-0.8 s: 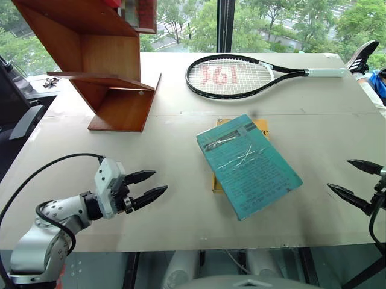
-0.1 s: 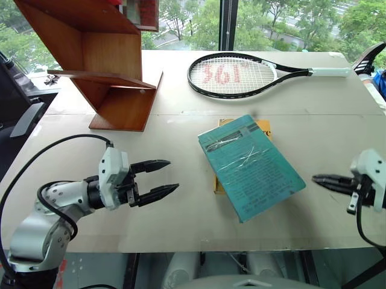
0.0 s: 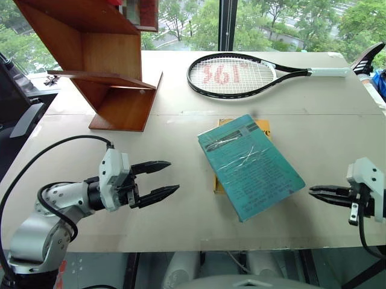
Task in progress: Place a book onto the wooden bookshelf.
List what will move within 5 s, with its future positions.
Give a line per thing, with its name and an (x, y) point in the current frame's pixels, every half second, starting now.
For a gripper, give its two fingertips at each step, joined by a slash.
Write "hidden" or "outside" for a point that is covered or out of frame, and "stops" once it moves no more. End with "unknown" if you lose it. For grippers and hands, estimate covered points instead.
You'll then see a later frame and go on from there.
teal plastic-wrapped book: (249, 165) (242, 160) (235, 154) (232, 152) (232, 152) (232, 152) (210, 141) (150, 60) (107, 37) (87, 61) (81, 70)
left gripper: (171, 163)/(180, 185) (170, 164)/(180, 184) (169, 164)/(180, 182) (174, 165)/(177, 174) (192, 154)/(188, 162) (211, 143)/(206, 151) (195, 132)/(191, 138) (137, 48)/(135, 60) (96, 26)/(94, 41) (78, 42)/(83, 68) (116, 64)/(119, 103)
right gripper: (309, 188)/(309, 192) (289, 185)/(288, 189) (268, 182)/(268, 186) (278, 168)/(272, 184) (295, 154)/(281, 184) (297, 156)/(280, 191) (292, 150)/(275, 185) (280, 126)/(266, 159) (277, 100)/(261, 137) (278, 90)/(261, 127) (277, 89)/(261, 126)

